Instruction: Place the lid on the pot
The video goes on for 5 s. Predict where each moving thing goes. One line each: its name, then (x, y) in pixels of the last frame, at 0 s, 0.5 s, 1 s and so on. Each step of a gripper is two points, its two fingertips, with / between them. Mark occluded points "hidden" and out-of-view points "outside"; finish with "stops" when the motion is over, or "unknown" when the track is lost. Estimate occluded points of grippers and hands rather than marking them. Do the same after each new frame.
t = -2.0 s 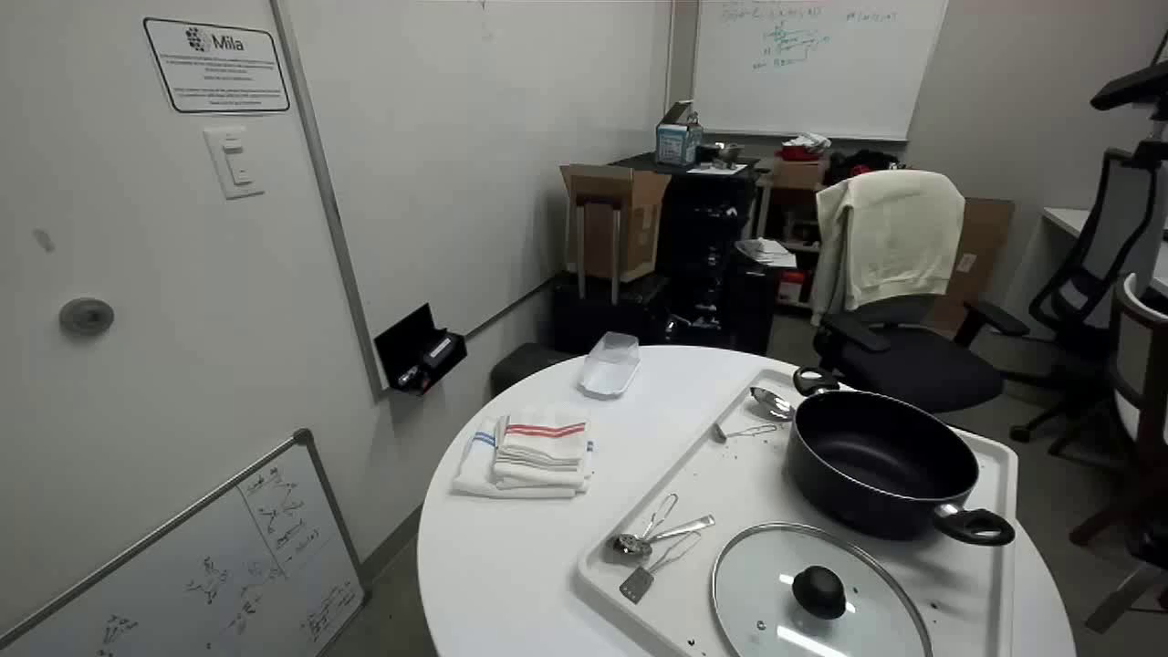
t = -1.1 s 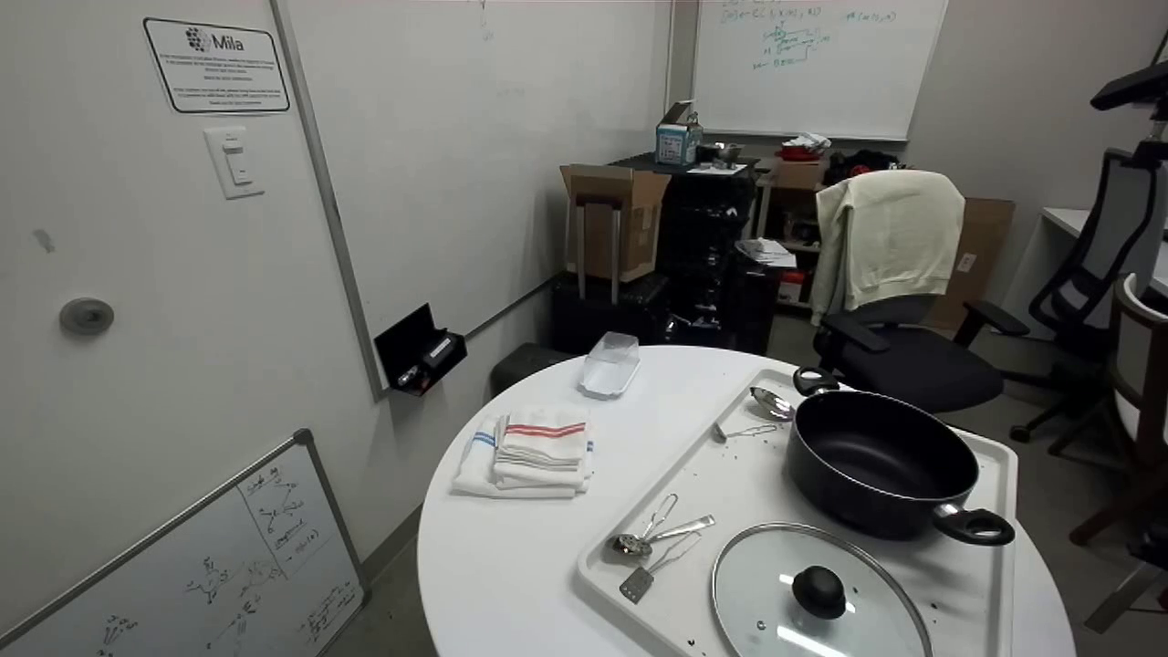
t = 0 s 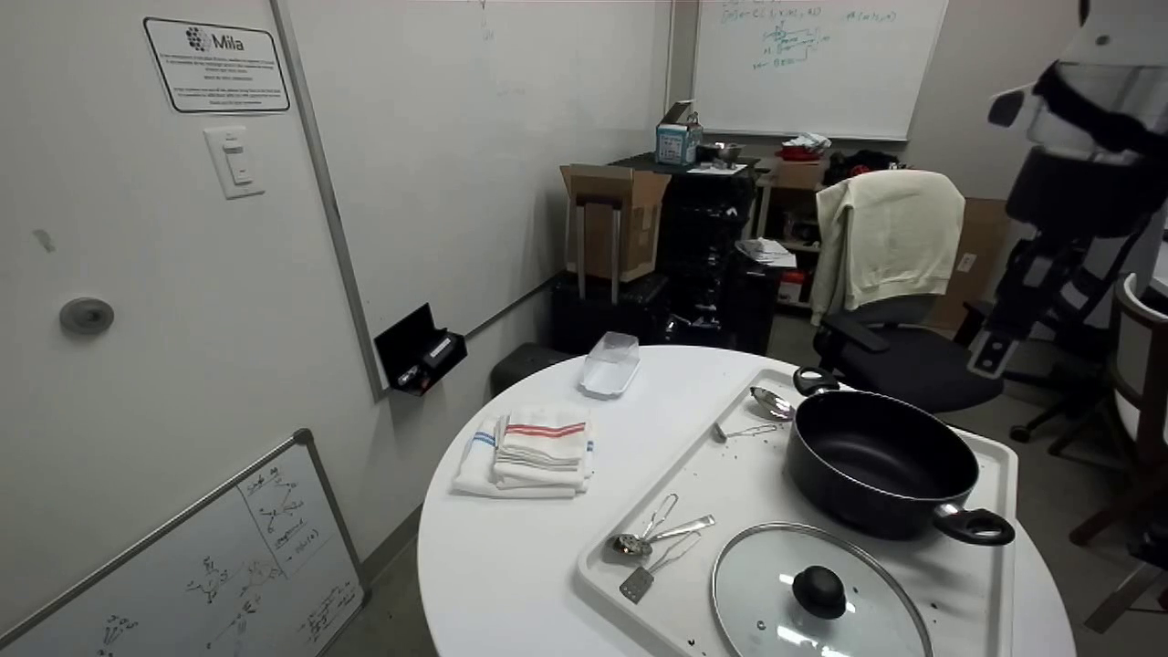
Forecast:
glass lid with black knob: (819, 606) (819, 606) (819, 606) (819, 606) (819, 606) (819, 606) (819, 606) (816, 603) (812, 600) (807, 587) (814, 552)
gripper: (998, 331)/(978, 369) (924, 387)/(898, 429) (878, 435)/(851, 479) (864, 488)/(840, 539) (850, 520)/(827, 575) (831, 538)/(805, 591) (826, 557)/(800, 611) (819, 575)/(805, 603) (817, 573)/(803, 601) (805, 550)/(790, 577) (812, 513)/(797, 542)

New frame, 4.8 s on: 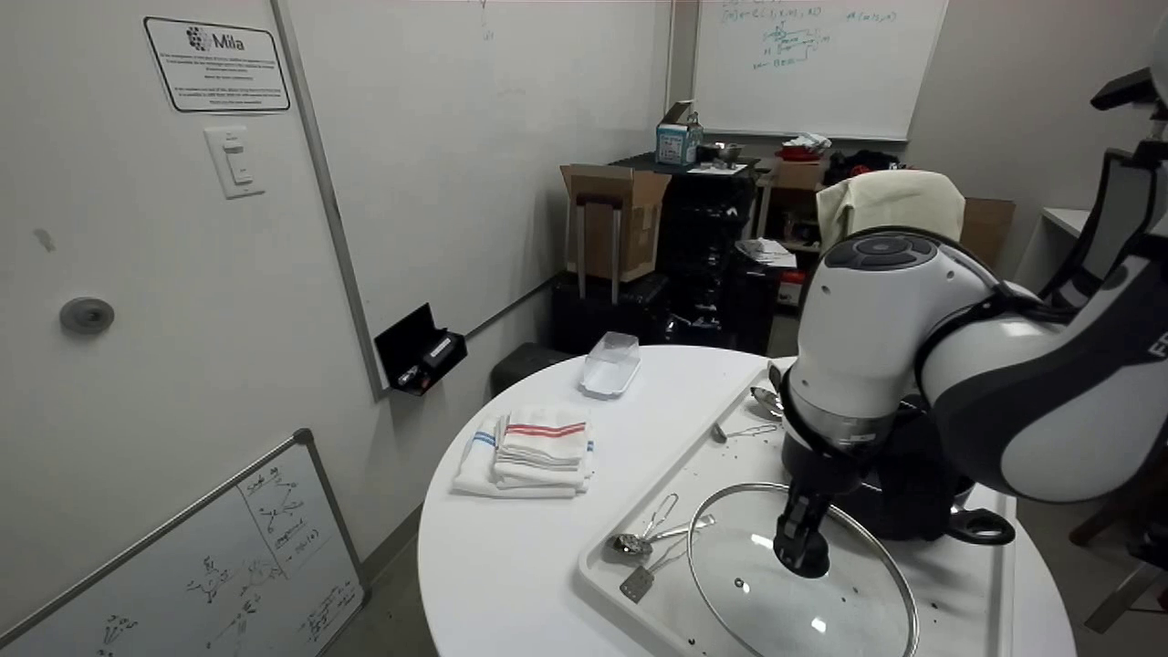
glass lid with black knob: (803, 571) (829, 524) (852, 475) (864, 440) (872, 431) (884, 429) (887, 432) stops
gripper: (803, 529)/(788, 557) (829, 478)/(815, 505) (853, 429)/(835, 450) (869, 403)/(846, 417) (882, 395)/(854, 403) (897, 394)/(866, 398) (903, 402)/(871, 405) (900, 405)/(868, 406) (904, 407)/(871, 407) stops

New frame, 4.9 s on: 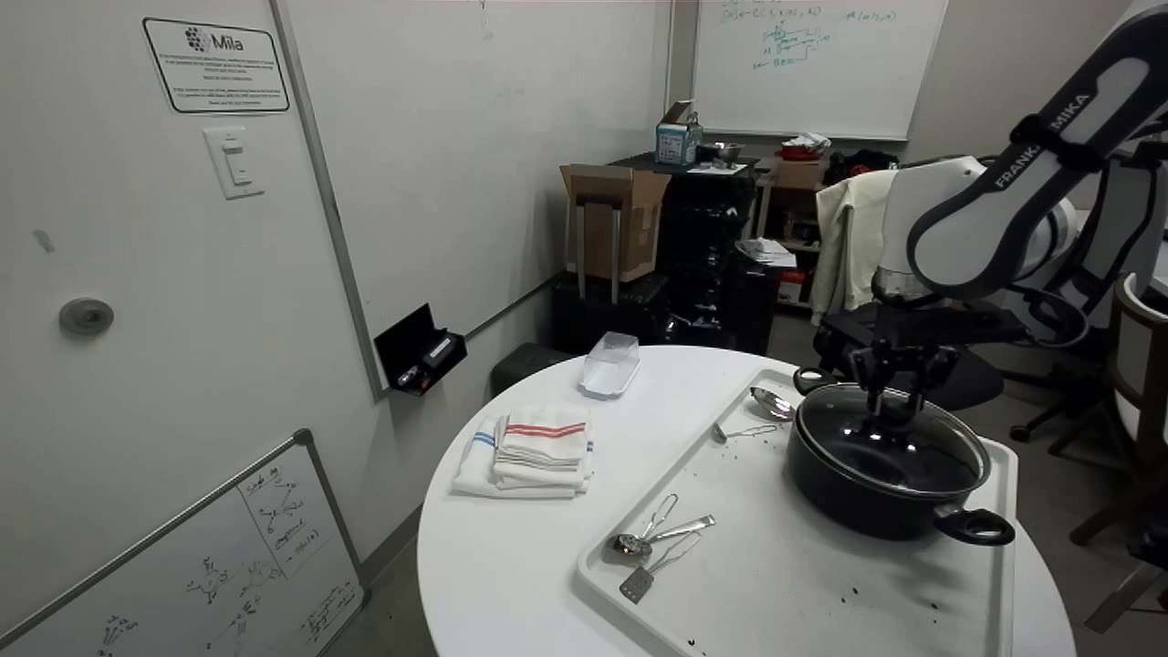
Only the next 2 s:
gripper: (910, 411)/(877, 412) (907, 410)/(874, 411) (903, 414)/(870, 414) (904, 415)/(866, 415) (907, 397)/(846, 396)

